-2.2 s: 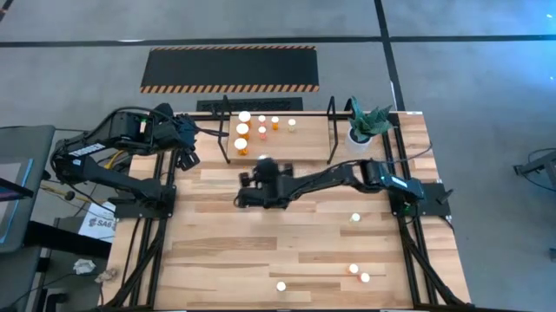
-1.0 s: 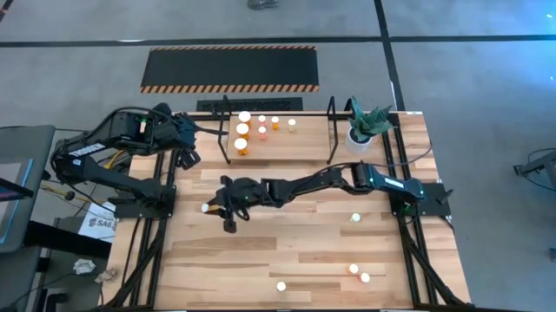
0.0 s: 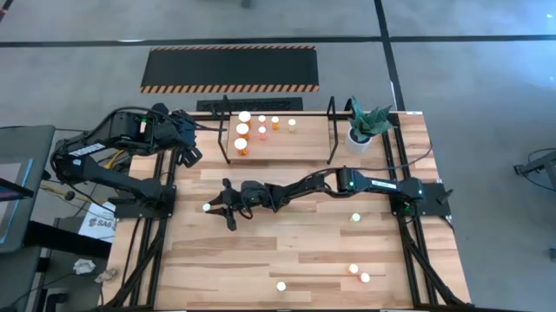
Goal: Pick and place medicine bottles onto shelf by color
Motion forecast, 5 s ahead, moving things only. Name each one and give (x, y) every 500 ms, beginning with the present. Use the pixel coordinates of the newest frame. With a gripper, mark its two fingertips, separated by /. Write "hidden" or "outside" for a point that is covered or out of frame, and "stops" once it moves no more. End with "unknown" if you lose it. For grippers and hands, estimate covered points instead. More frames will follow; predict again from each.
robot's left gripper: (187, 127)/(195, 136) (187, 127)/(195, 136) (187, 127)/(195, 136) (187, 128)/(194, 137) (188, 131)/(195, 140) (196, 160)/(200, 169) (204, 191)/(208, 200) (209, 206)/(209, 216) (212, 203)/(212, 213) stops
robot's right gripper: (205, 211)/(205, 205) (207, 213)/(206, 207) (209, 216)/(209, 207) (212, 218)/(212, 207) (229, 212)/(228, 201) (262, 196)/(261, 183) (312, 174)/(317, 160) (330, 185)/(337, 170) (359, 176)/(367, 165) (364, 182)/(373, 171) (366, 189)/(375, 179)

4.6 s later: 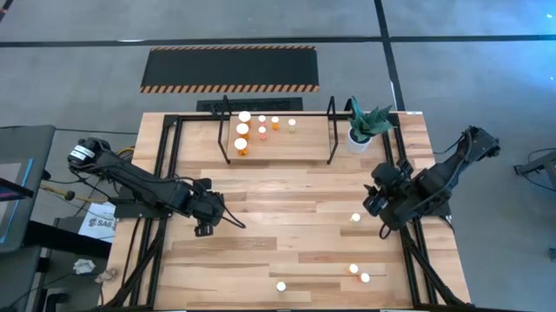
small orange medicine bottle: hidden hidden hidden hidden hidden (244, 185) (264, 158) hidden hidden hidden hidden
robot's left gripper: (214, 205)/(215, 215) (215, 205)/(215, 215) (212, 207)/(212, 217) (215, 209)/(215, 217) (220, 210)/(220, 216) (243, 180)/(244, 186) (267, 154)/(267, 160) (273, 137)/(272, 142) (275, 132)/(274, 137) (278, 131)/(277, 136) (275, 136)/(274, 141)
robot's right gripper: (365, 184)/(373, 174) (366, 189)/(375, 179) (366, 188)/(375, 179) (366, 188)/(375, 179) (366, 188)/(375, 179) (366, 186)/(374, 175) (365, 182)/(374, 172) (361, 177)/(371, 169) (364, 168)/(372, 161) (361, 175)/(365, 167) (361, 177)/(366, 169)

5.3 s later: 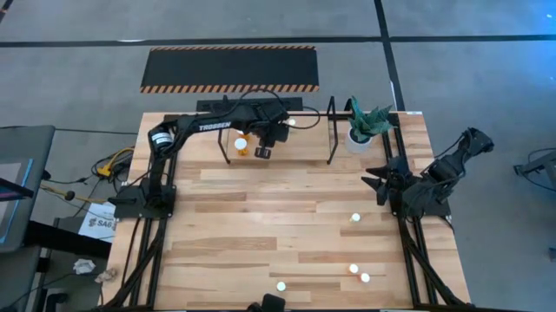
robot's left gripper: (275, 136)/(273, 141) (277, 136)/(275, 141) (274, 136)/(274, 141) (275, 133)/(274, 139) (275, 133)/(275, 138) (274, 133)/(273, 138) (274, 135)/(273, 140) (275, 132)/(275, 138) (278, 126)/(278, 135) (288, 129)/(287, 139) (300, 134)/(301, 147)

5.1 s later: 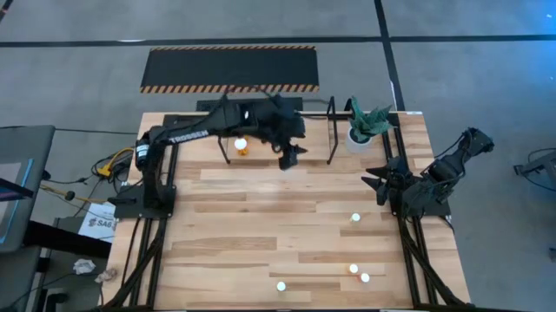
robot's left gripper: (304, 138)/(306, 151) (300, 175)/(305, 188) (285, 190)/(293, 202) (279, 201)/(287, 213) (275, 205)/(283, 217) (273, 205)/(282, 217) (272, 206)/(281, 219) (272, 207)/(281, 220) (271, 206)/(279, 219) (267, 202)/(275, 214) (258, 185)/(266, 197)
robot's right gripper: (361, 177)/(366, 169) (362, 171)/(367, 164) (352, 195)/(353, 191) (351, 213)/(349, 207) (359, 212)/(364, 201) (351, 219)/(357, 205) (352, 226)/(357, 212) (353, 223)/(358, 210) (354, 220)/(355, 214) (320, 190)/(323, 183) (307, 163)/(310, 157)

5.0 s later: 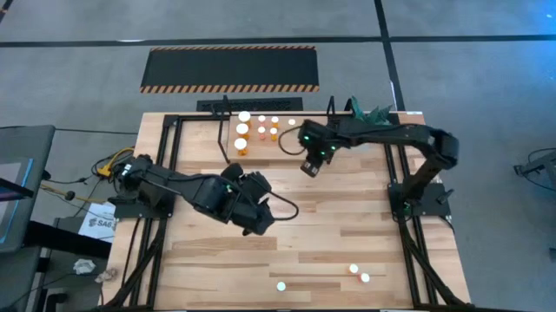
robot's left gripper: (258, 185)/(266, 197) (246, 170)/(254, 182) (245, 163)/(253, 176) (245, 160)/(252, 172) (245, 160)/(252, 172) (245, 160)/(252, 172) (245, 159)/(252, 171) (245, 159)/(252, 171) (245, 160)/(252, 172) (244, 165)/(253, 177) (252, 180)/(260, 192)
robot's right gripper: (307, 163)/(310, 157) (290, 149)/(294, 143) (287, 140)/(291, 135) (287, 137)/(292, 132) (286, 139)/(291, 135) (287, 138)/(291, 134) (287, 136)/(292, 131) (286, 139)/(293, 131) (305, 144)/(311, 134) (318, 154)/(322, 143) (370, 201)/(372, 189)

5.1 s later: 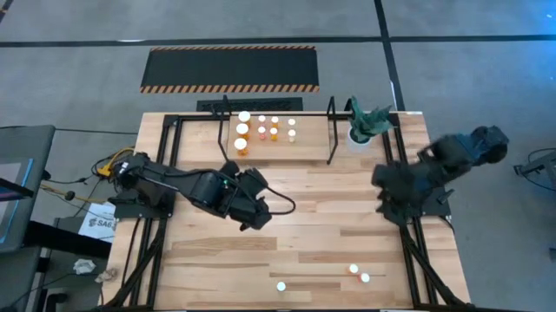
robot's left gripper: (254, 184)/(262, 196) (254, 214)/(261, 226) (238, 250)/(244, 264) (236, 252)/(243, 266) (237, 251)/(244, 265) (237, 250)/(244, 264) (237, 250)/(244, 264) (237, 250)/(244, 264) (236, 248)/(242, 263) (232, 242)/(238, 256) (239, 220)/(246, 234)
robot's right gripper: (376, 212)/(378, 199) (365, 255)/(370, 242) (366, 283)/(373, 270) (362, 283)/(370, 269) (362, 284)/(370, 269) (363, 281)/(369, 269) (367, 282)/(369, 275) (367, 275)/(370, 267) (317, 231)/(321, 225) (290, 200)/(294, 194) (291, 187)/(294, 180)

